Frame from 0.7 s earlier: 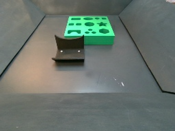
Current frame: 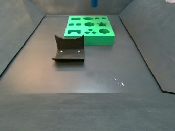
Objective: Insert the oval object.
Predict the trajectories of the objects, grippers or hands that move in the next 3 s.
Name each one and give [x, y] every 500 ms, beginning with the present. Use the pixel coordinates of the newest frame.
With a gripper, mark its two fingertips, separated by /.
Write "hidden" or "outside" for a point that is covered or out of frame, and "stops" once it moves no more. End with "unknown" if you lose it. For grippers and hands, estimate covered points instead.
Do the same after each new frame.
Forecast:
blue oval peg: [94, 1] [89, 4] [87, 6] [85, 9] [88, 10] [90, 11] [89, 15]
robot gripper: outside [92, 2]/[86, 1] [89, 4]/[84, 3] [86, 8]/[85, 5] [88, 9]/[88, 7] [89, 11]/[90, 9] [88, 15]/[89, 14]

